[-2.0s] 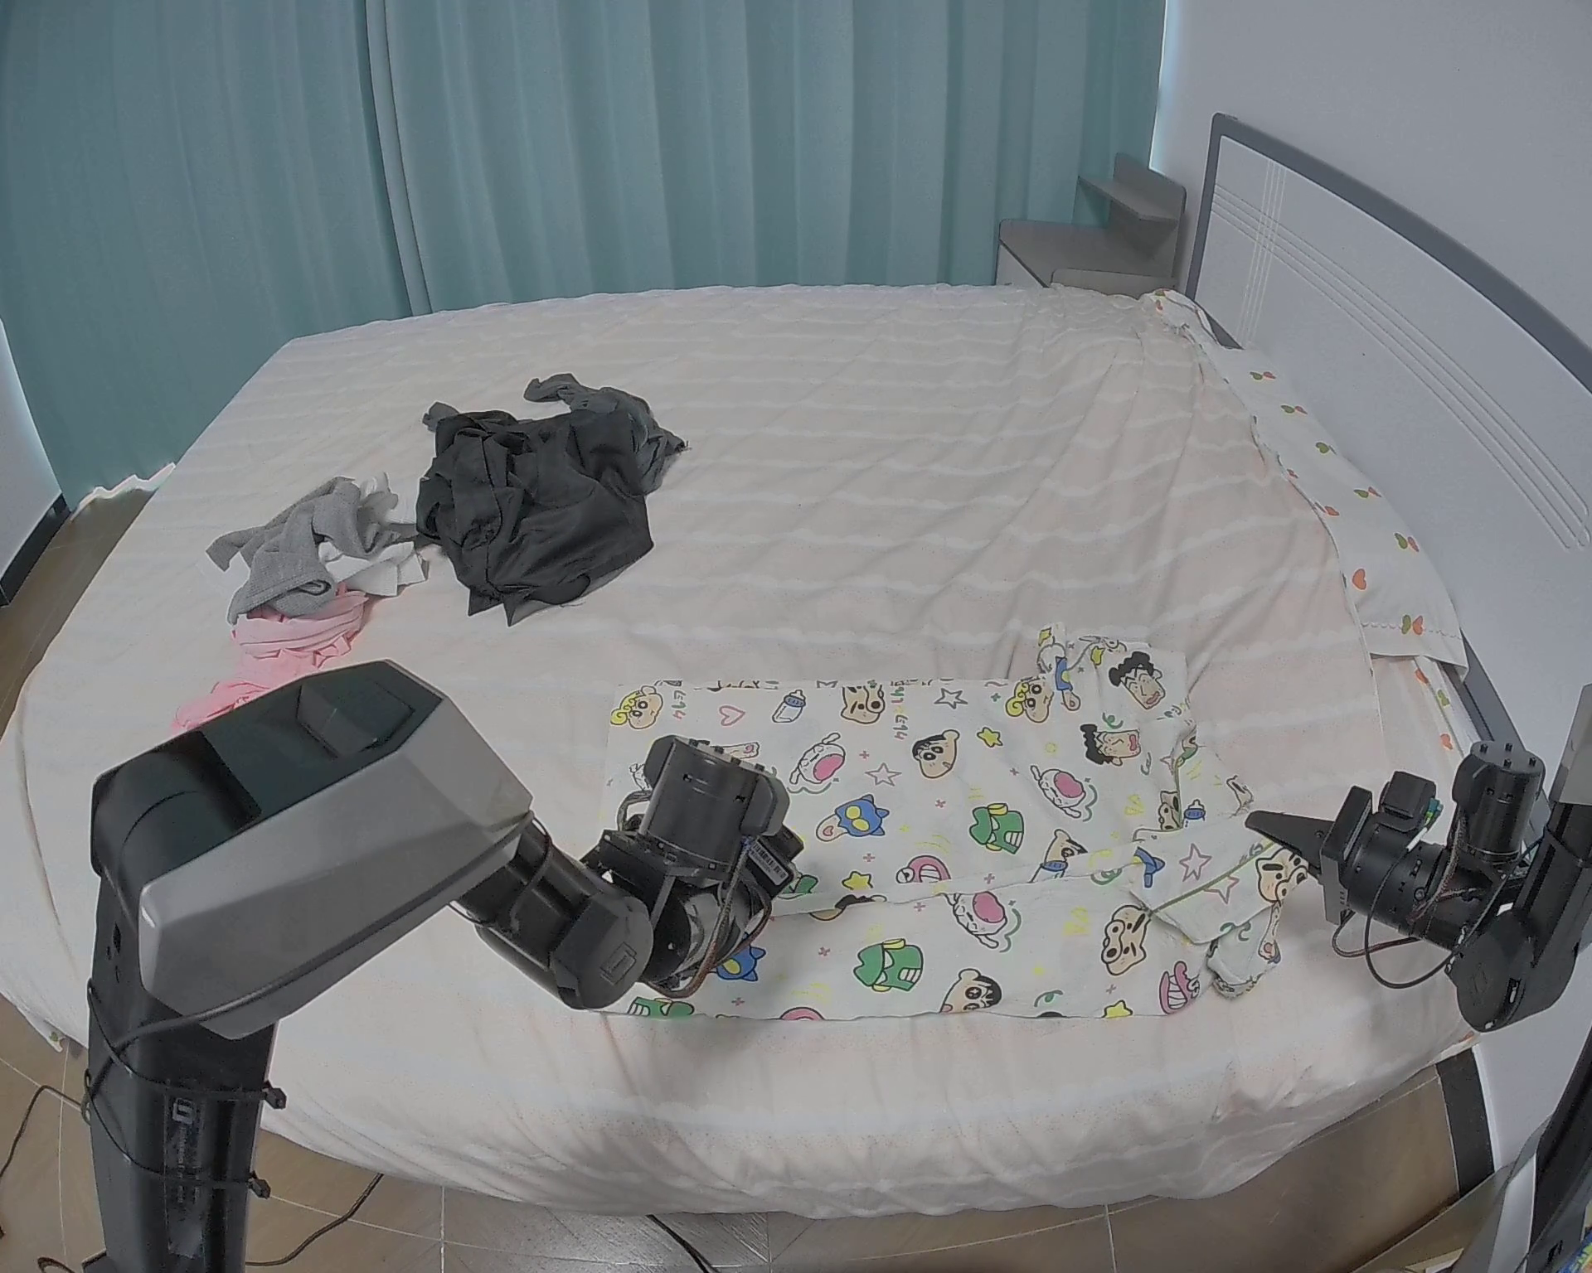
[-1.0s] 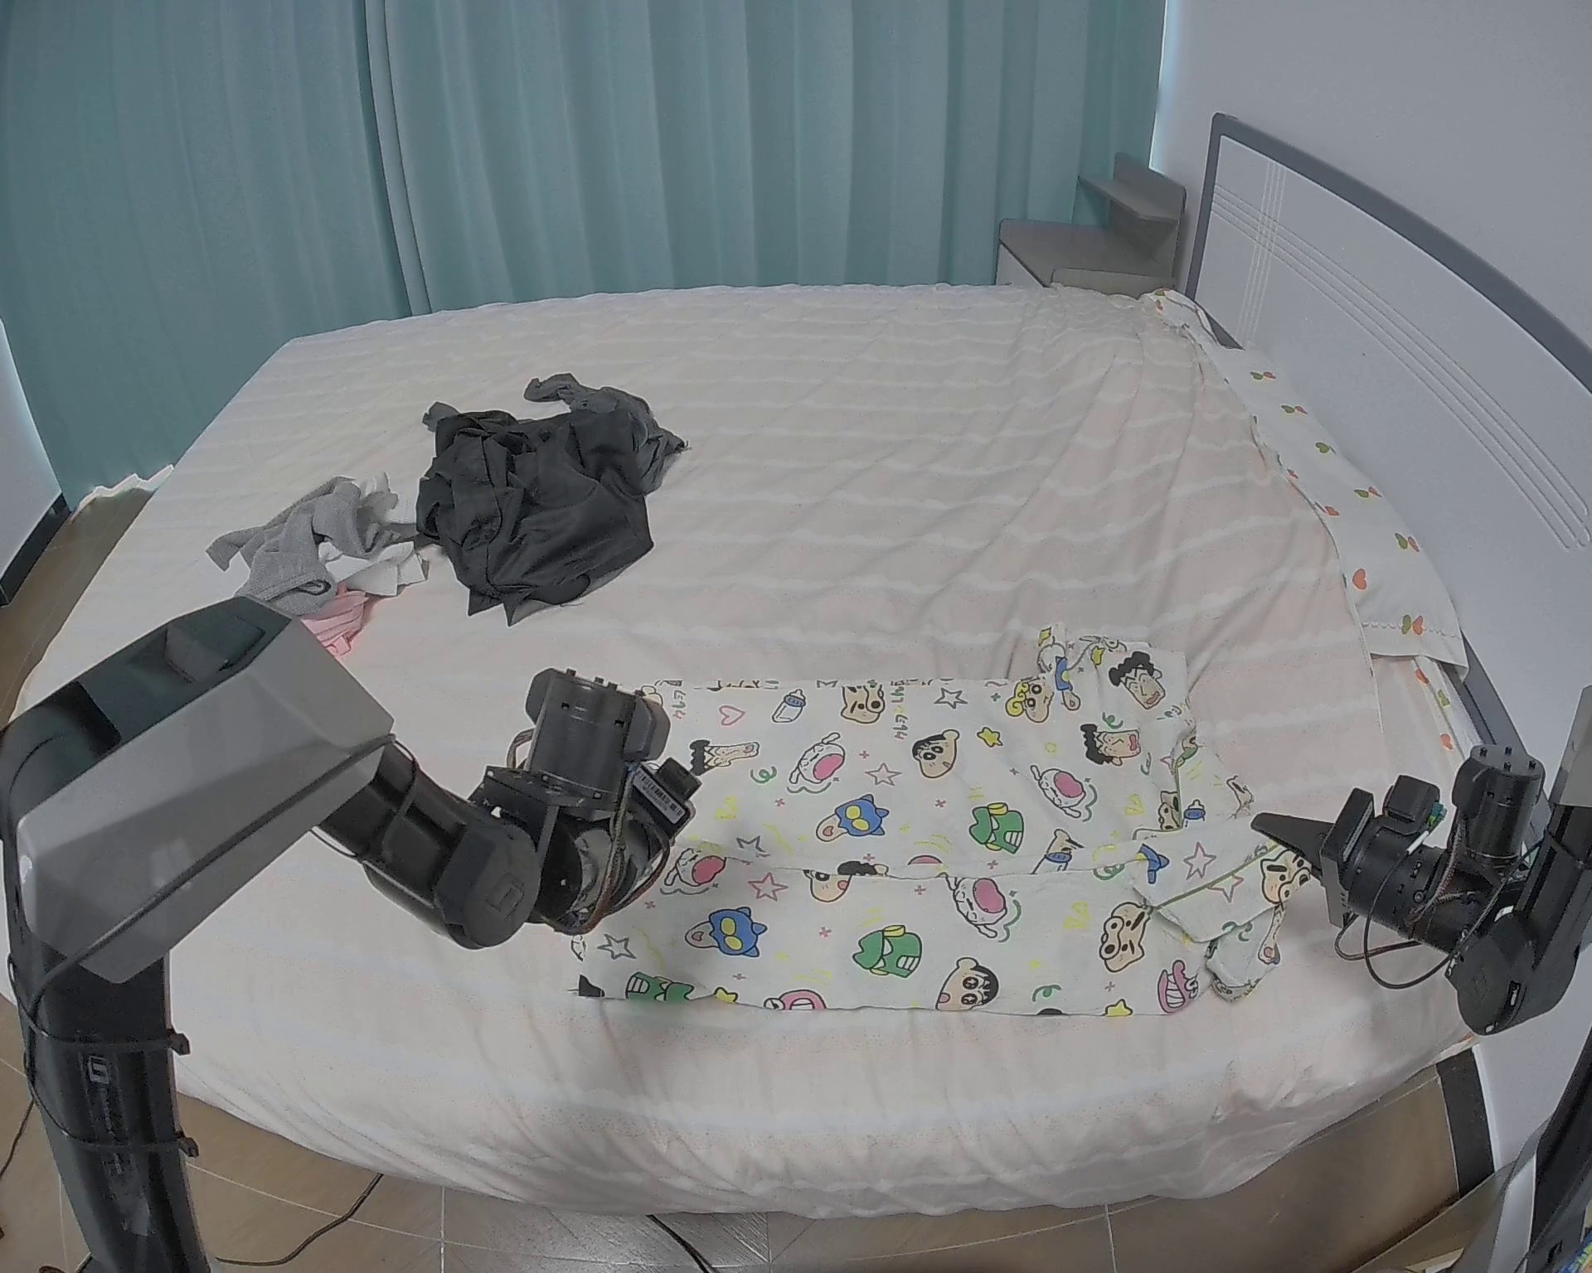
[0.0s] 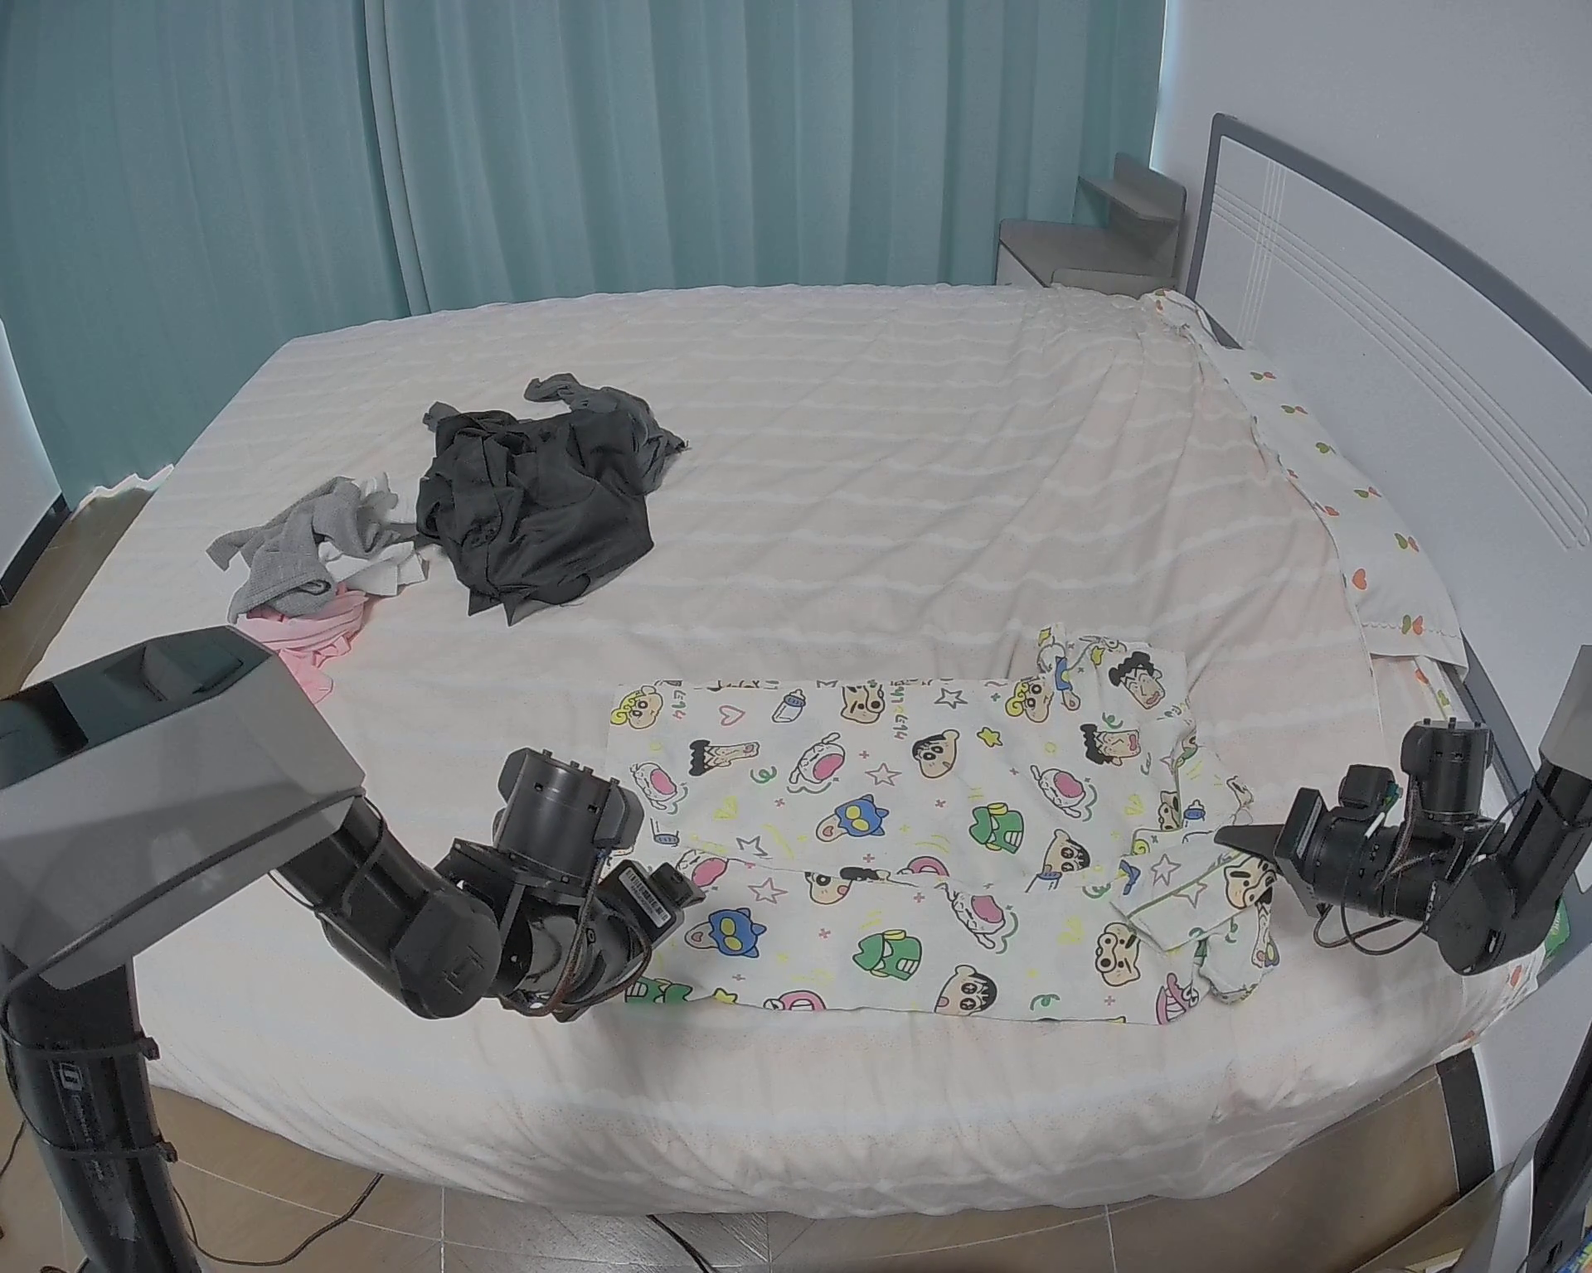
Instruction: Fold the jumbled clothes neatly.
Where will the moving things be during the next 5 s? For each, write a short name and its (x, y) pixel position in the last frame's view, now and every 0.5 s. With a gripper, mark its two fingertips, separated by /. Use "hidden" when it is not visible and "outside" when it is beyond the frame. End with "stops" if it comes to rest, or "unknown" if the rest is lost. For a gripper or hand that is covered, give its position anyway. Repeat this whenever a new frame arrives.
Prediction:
robot's left gripper: (604, 976)/(693, 892) (599, 991)/(688, 911) (594, 997)/(682, 919) stops
robot's right gripper: (1220, 825)/(1222, 828) (1224, 796)/(1226, 798) (1212, 770)/(1253, 819) (1296, 747)/(1326, 826) (1277, 890)/(1326, 925) (1211, 949)/(1265, 960) (1204, 941)/(1251, 949) (1252, 936)/(1255, 937) (1277, 930)/(1279, 931) (1307, 936)/(1310, 936) (1298, 950)/(1300, 950)

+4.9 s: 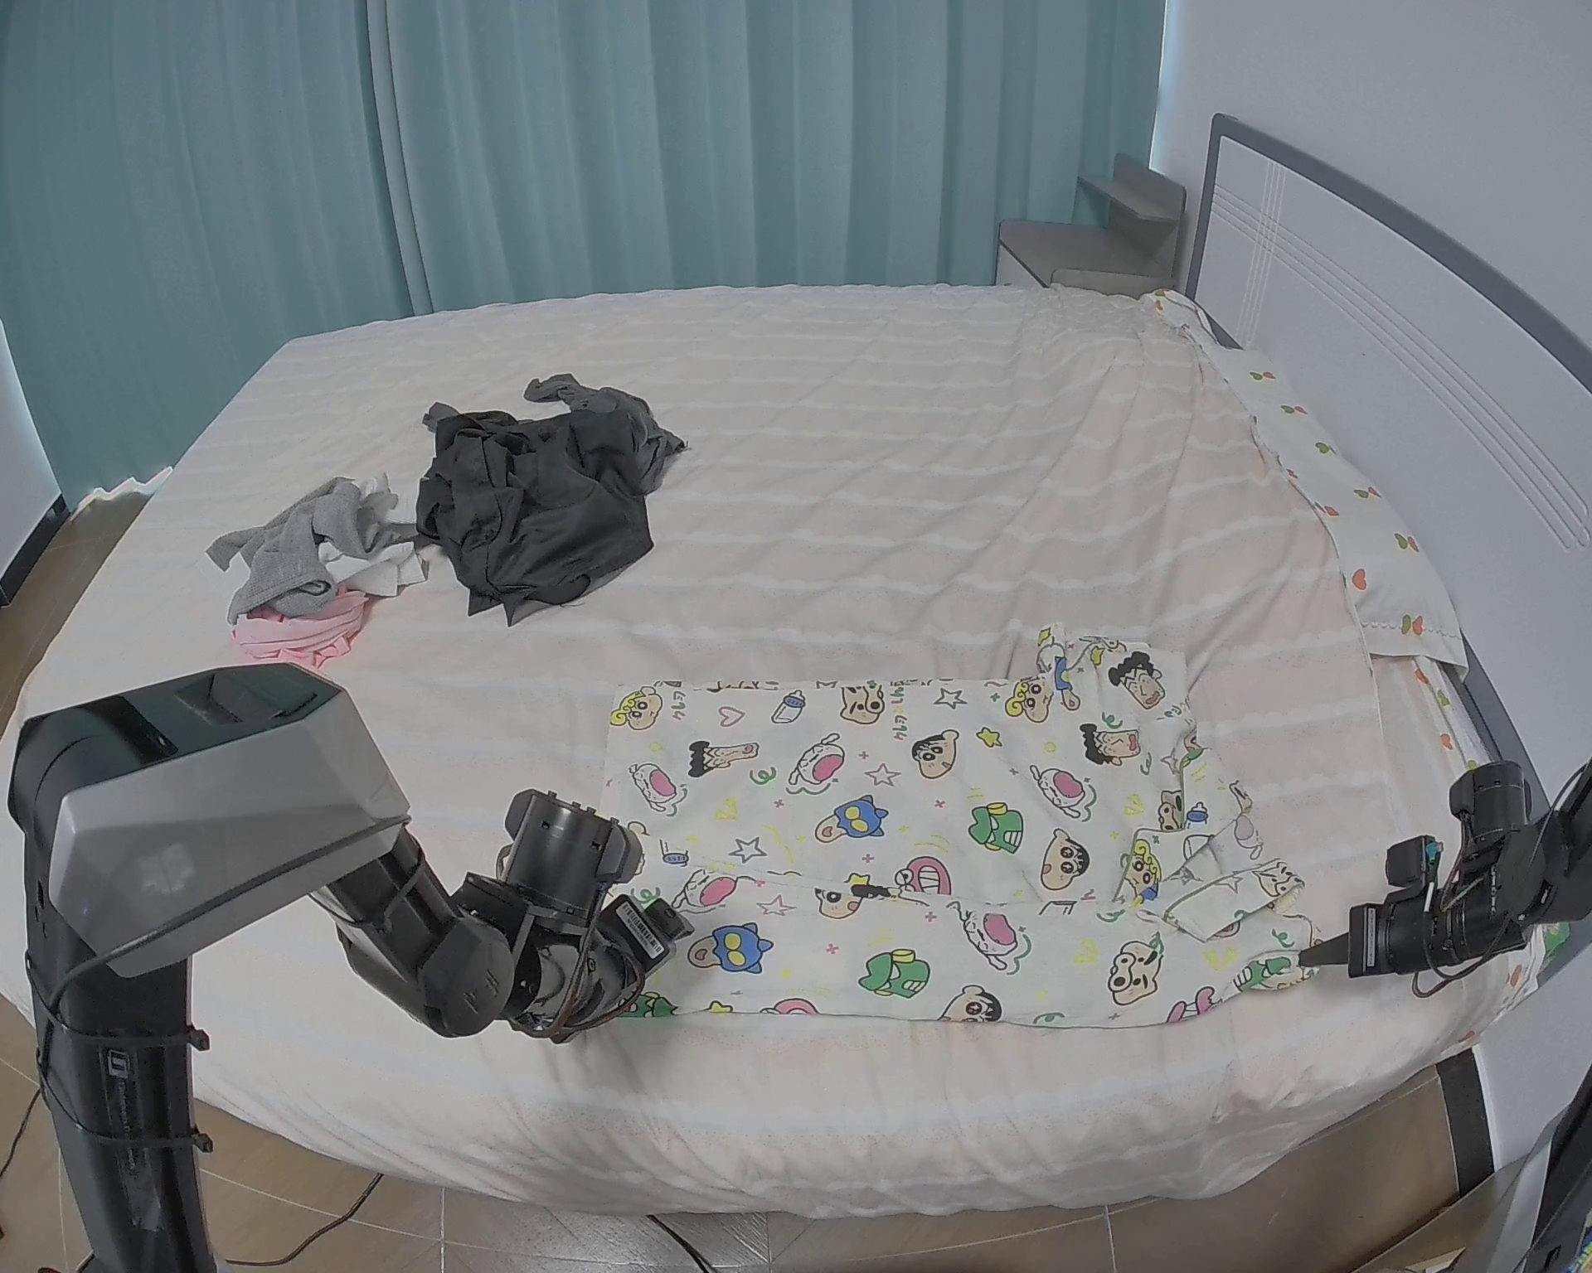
robot's left gripper: (589, 1000)/(677, 925) (584, 996)/(671, 919) (563, 944)/(647, 856) (528, 904)/(592, 790) (467, 940)/(509, 808) (465, 971)/(502, 846) (466, 983)/(505, 859) (466, 987)/(505, 864) stops
robot's right gripper: (1302, 950)/(1304, 949) (1276, 959)/(1330, 956) (1333, 920)/(1395, 924) (1272, 808)/(1314, 869) (1199, 759)/(1216, 860) (1193, 814)/(1222, 904) (1212, 849)/(1243, 932) (1218, 854)/(1249, 934) (1220, 842)/(1251, 922) (1215, 846)/(1246, 925) (1215, 856)/(1247, 934)

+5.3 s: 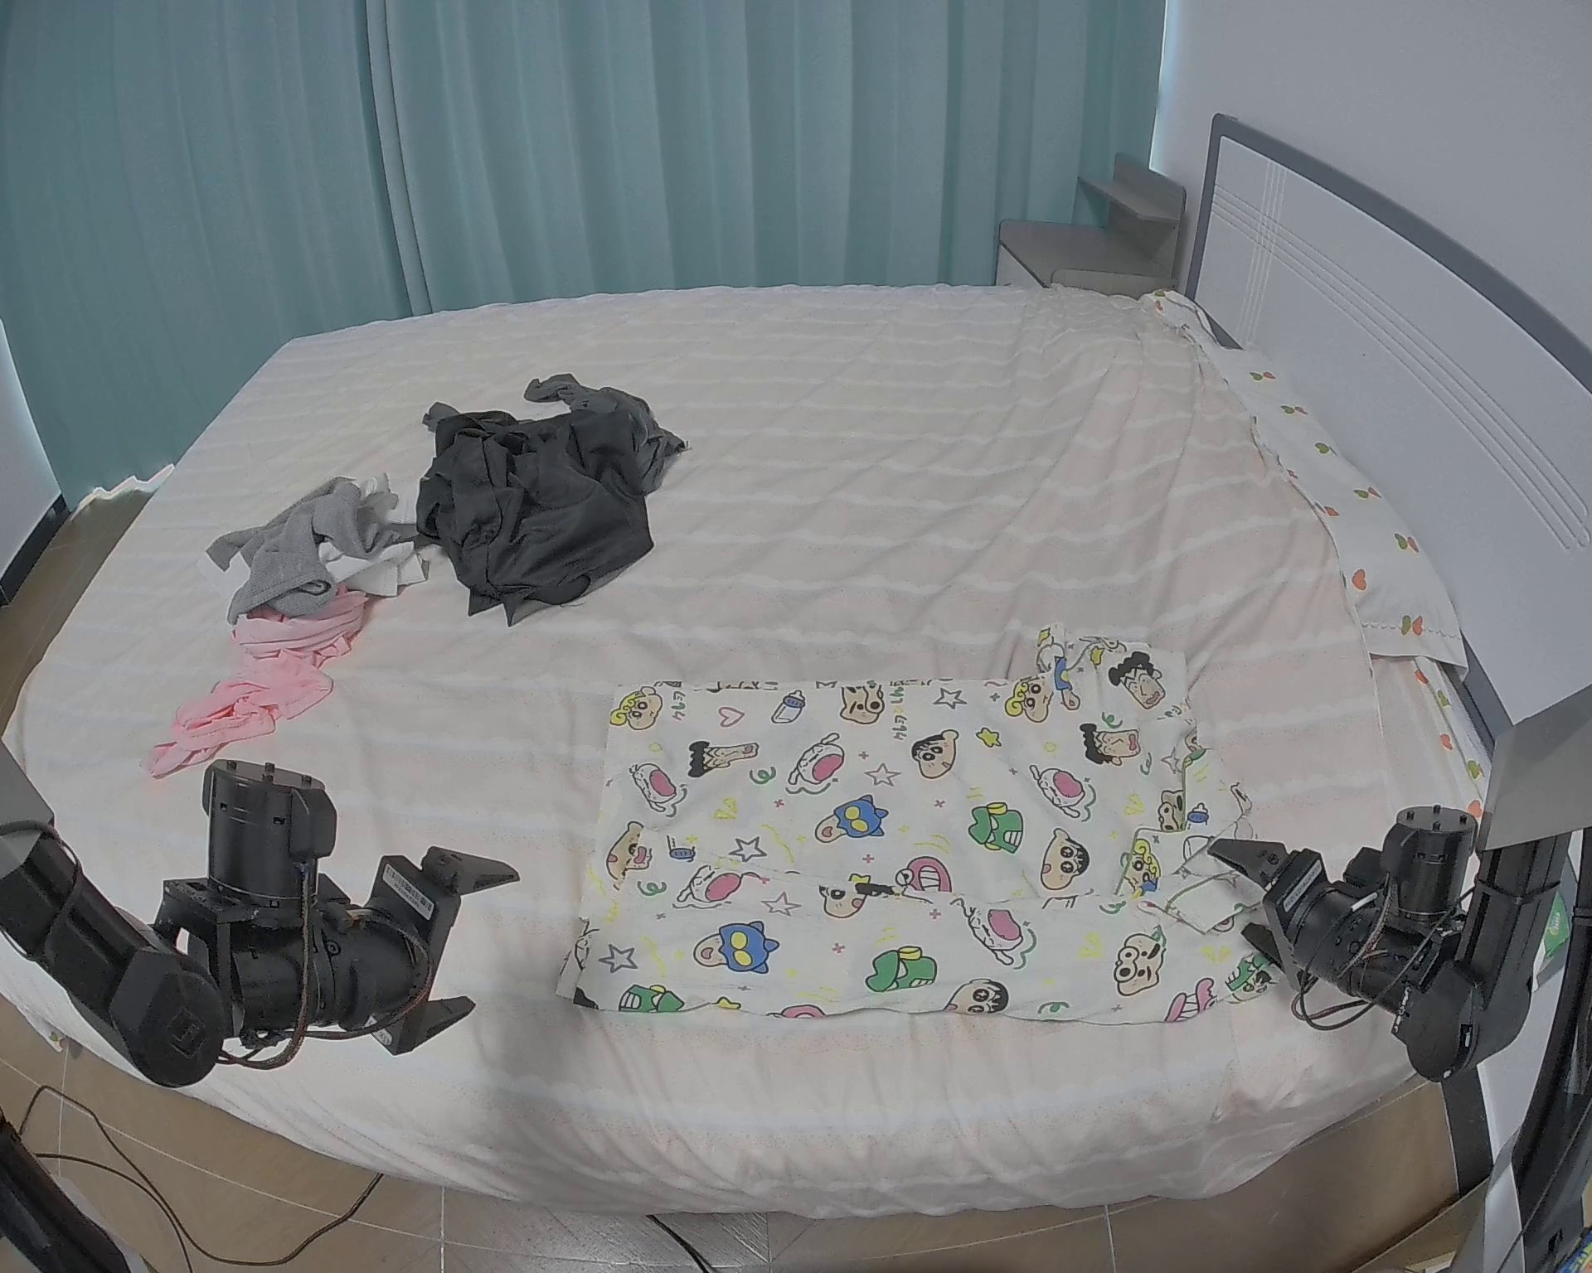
robot's right gripper: (1217, 838)/(1249, 917) (1230, 888)/(1233, 896) (1231, 879)/(1233, 882) (1218, 843)/(1220, 846) (1222, 804)/(1224, 808) (1219, 842)/(1222, 845) (1217, 899)/(1220, 902) (1191, 978)/(1194, 981) (1177, 1008)/(1180, 1011) (1177, 1016)/(1181, 1020) (1177, 959)/(1233, 1027)

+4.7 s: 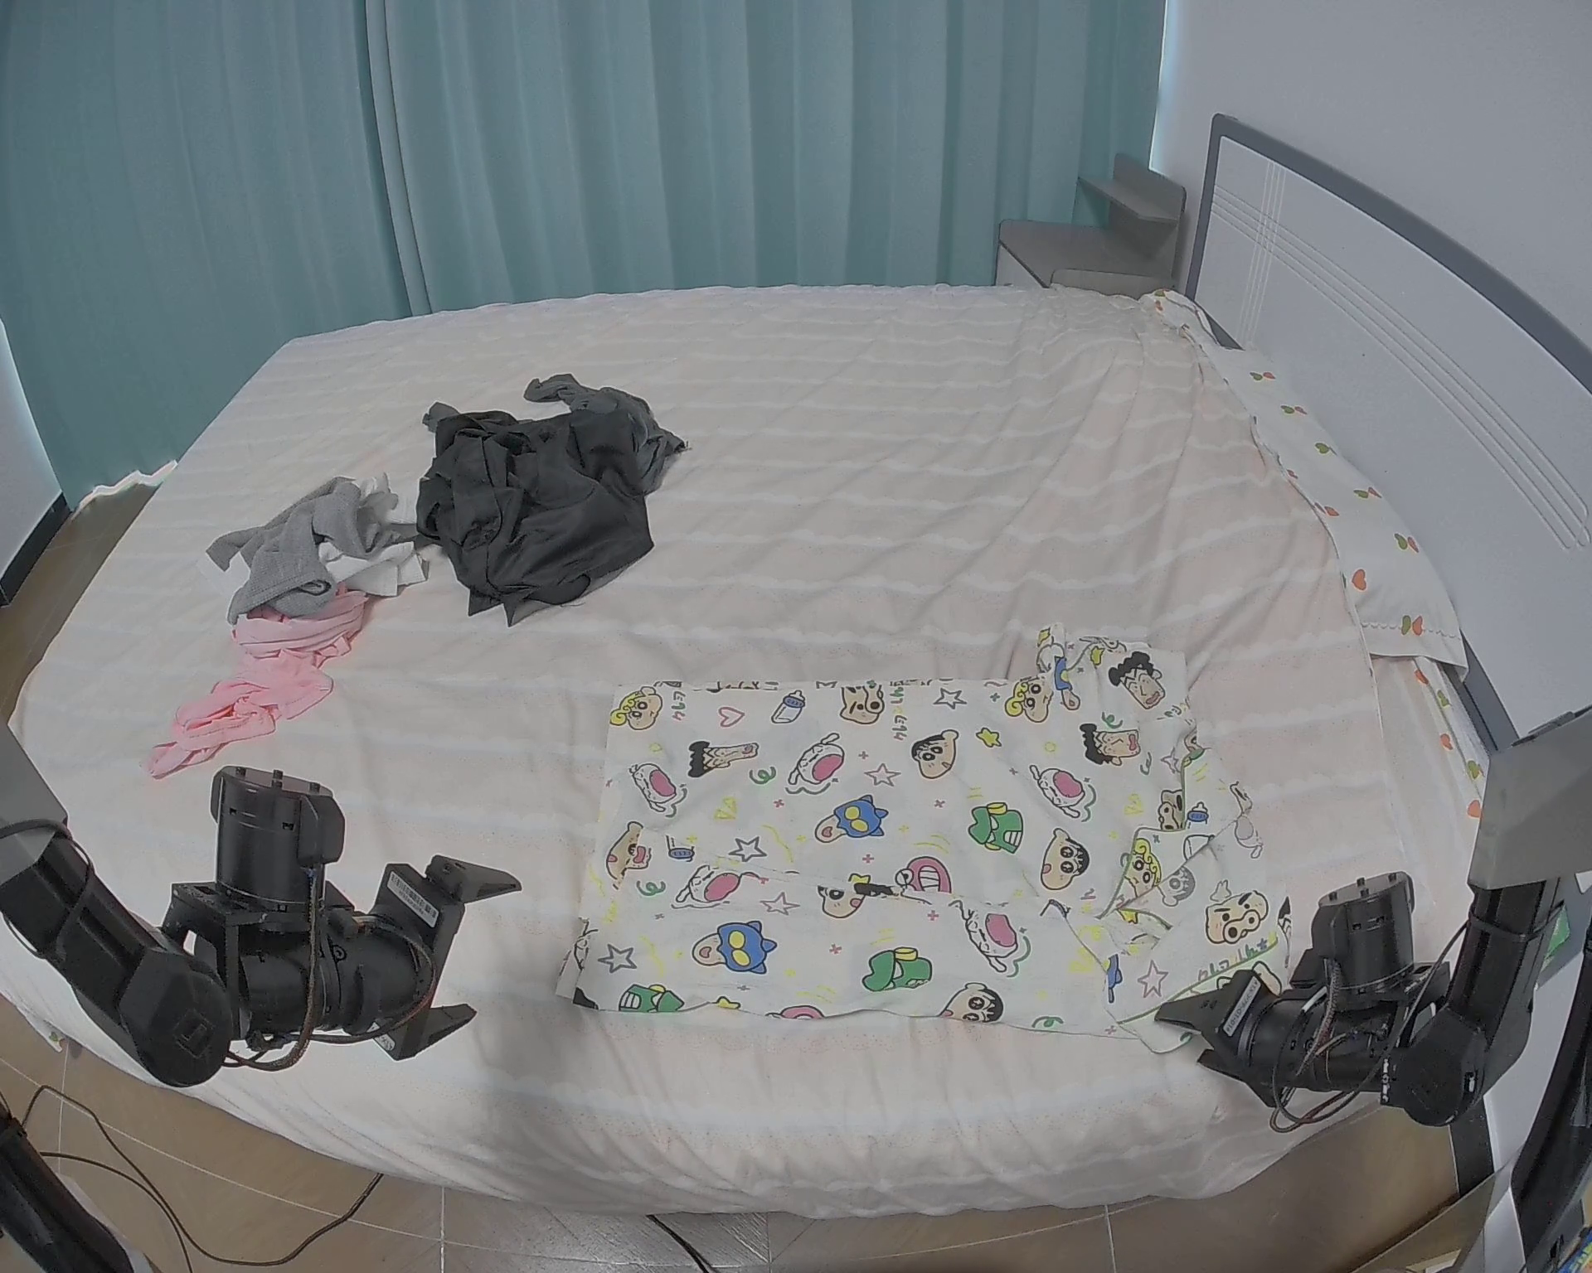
white cartoon-print shirt: (933, 853) (933, 853) (933, 853) (933, 852) (933, 850) (933, 850) (933, 850) (926, 851) (895, 855) (864, 866) (847, 904)
robot's right gripper: (1161, 1003)/(1200, 1045) (1205, 910)/(1254, 982) (1186, 839)/(1227, 916) (1214, 854)/(1250, 931) (1232, 835)/(1264, 915) (1232, 780)/(1261, 863) (1167, 881)/(1206, 958) (1199, 805)/(1226, 890) (1217, 796)/(1241, 883) stops

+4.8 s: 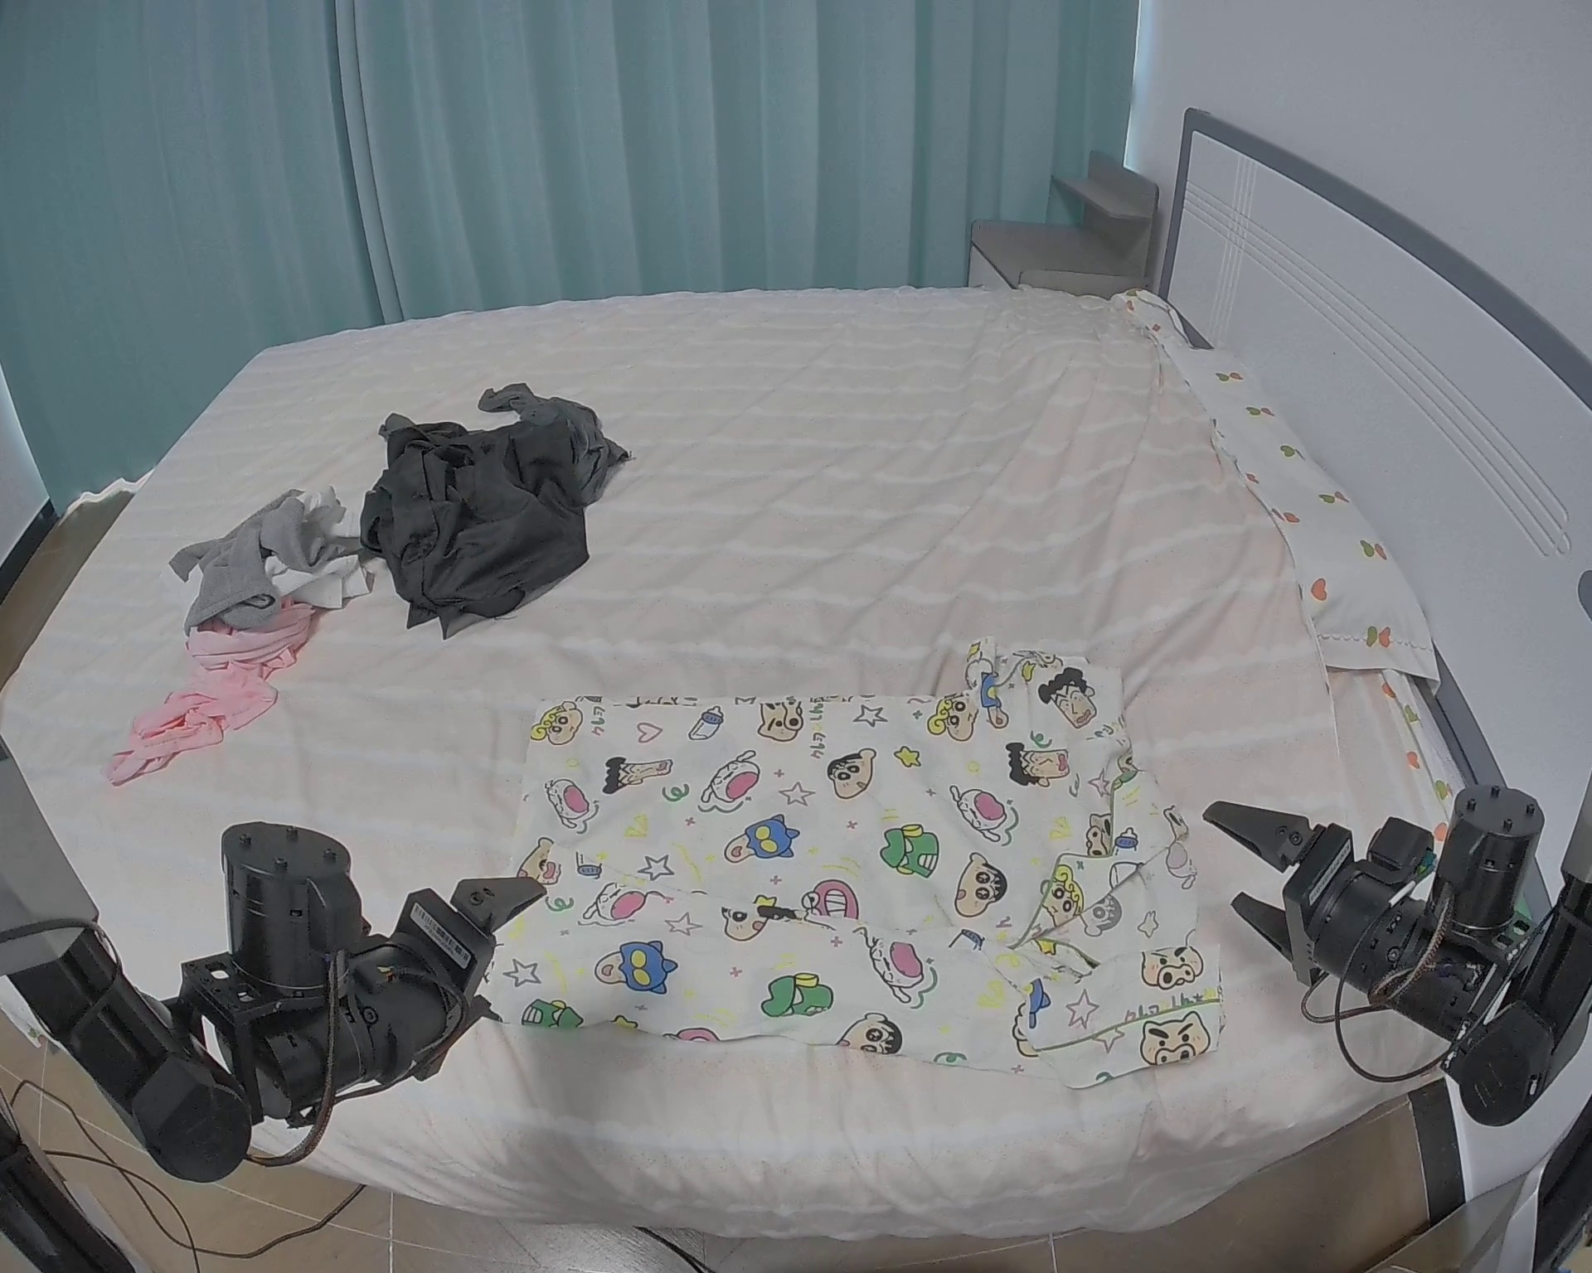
white cartoon-print shirt: (846, 878) (849, 943) (852, 1009) stops
robot's left gripper: (482, 996)/(533, 888) (482, 995)/(533, 887) (455, 969)/(529, 885) (403, 876)/(501, 845) (475, 879)/(568, 858) (501, 875)/(593, 853) (533, 882)/(612, 858) (556, 842)/(560, 840) (533, 811)/(537, 809) (525, 820)/(529, 818) (523, 828)/(527, 826)
robot's right gripper: (1214, 802)/(1239, 889) (1214, 803)/(1239, 889) (1214, 803)/(1241, 888) (1202, 823)/(1236, 901) (1169, 865)/(1211, 934) (1164, 869)/(1207, 938) (1164, 870)/(1207, 939) (1179, 841)/(1234, 897) (1133, 780)/(1207, 817) (1096, 797)/(1174, 811) (1073, 800)/(1152, 811)

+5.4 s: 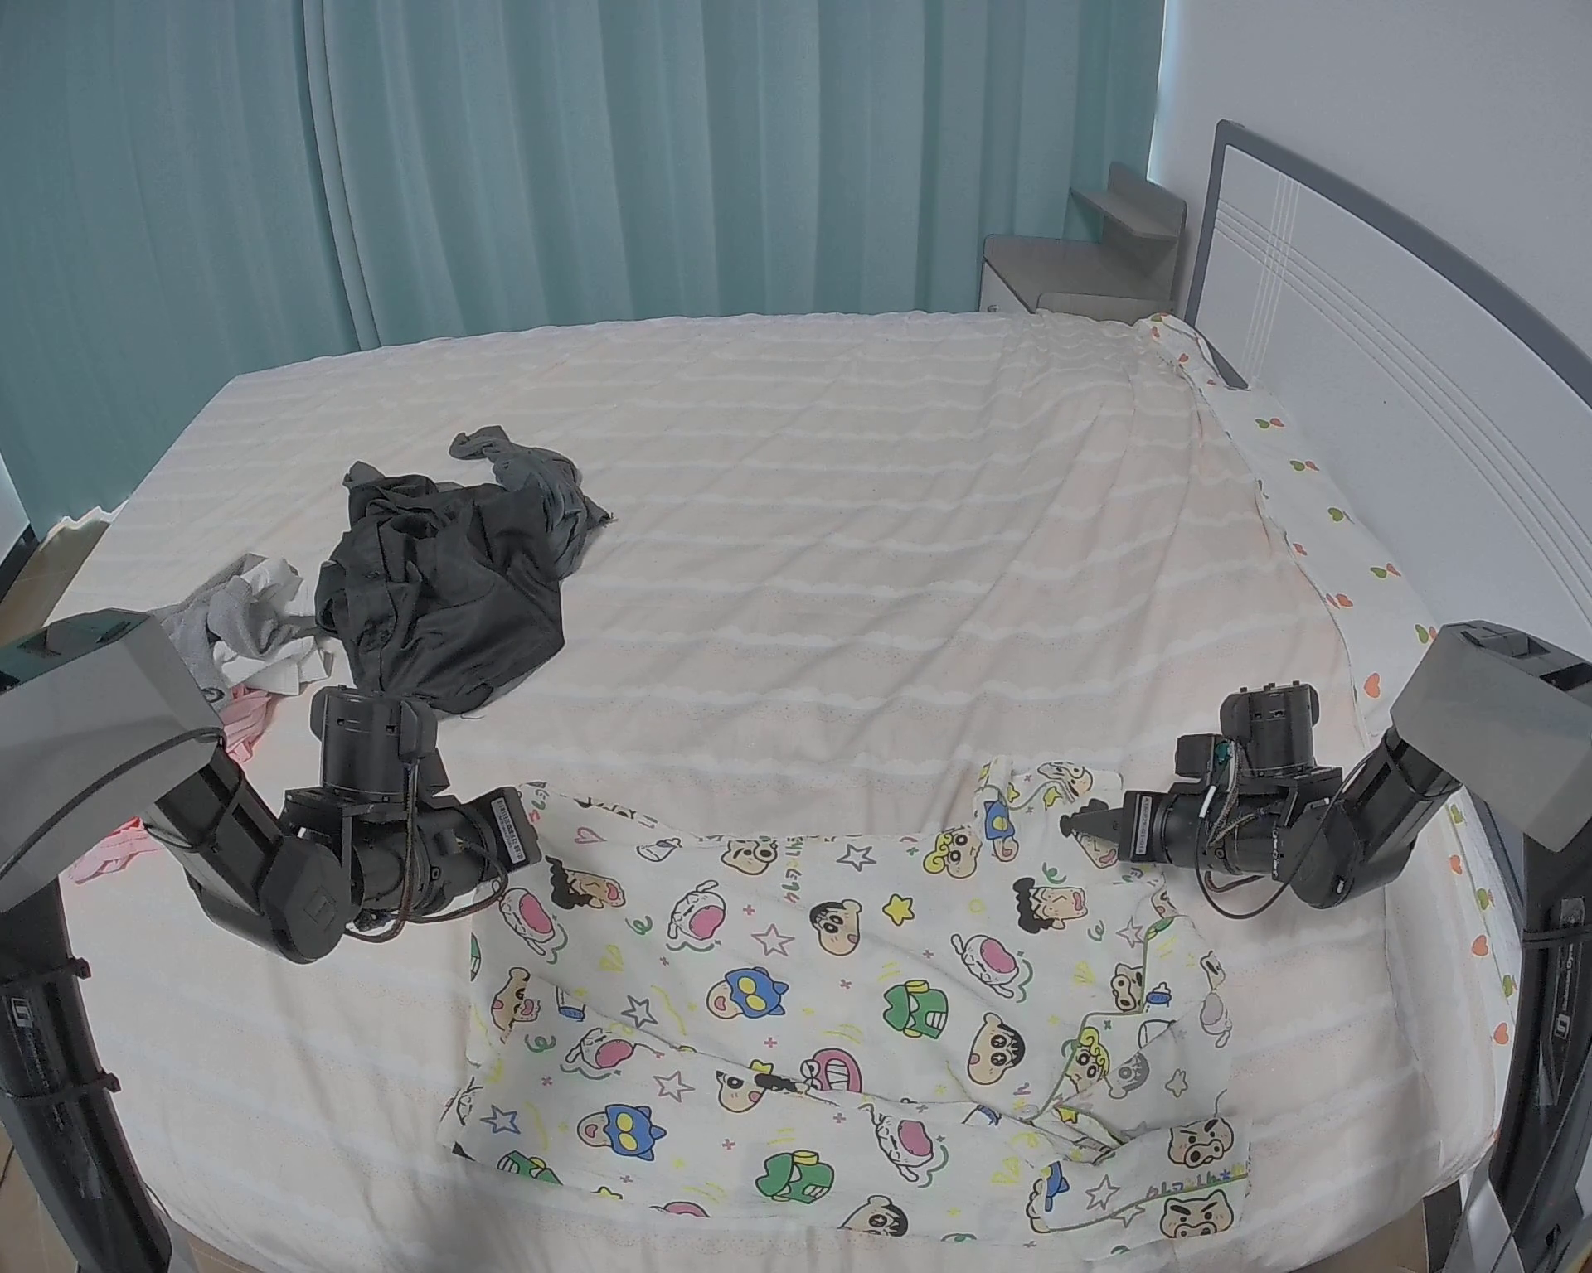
white cartoon-print shirt: (846, 1014) (846, 1014) (841, 994) (843, 1003) (845, 1012) (847, 1027) (850, 1052) (855, 1067) stops
robot's left gripper: (523, 831)/(527, 829) (511, 827)/(515, 825) (500, 796)/(505, 794) (489, 781)/(494, 779) (489, 817)/(494, 816) (506, 852)/(511, 852) (498, 918)/(503, 919) (500, 974)/(505, 974) (507, 1004)/(513, 1004) (512, 989)/(517, 990) (470, 992)/(565, 999)
robot's right gripper: (1077, 811)/(1115, 813) (1106, 788)/(1110, 789) (1118, 736)/(1121, 737) (1128, 717)/(1131, 718) (1138, 771)/(1140, 772) (1155, 839)/(1157, 839) (1160, 934)/(1163, 933) (1158, 991)/(1160, 990) (1156, 1019)/(1159, 1018) (1156, 1045)/(1158, 1044) (1142, 1061)/(1168, 1046)

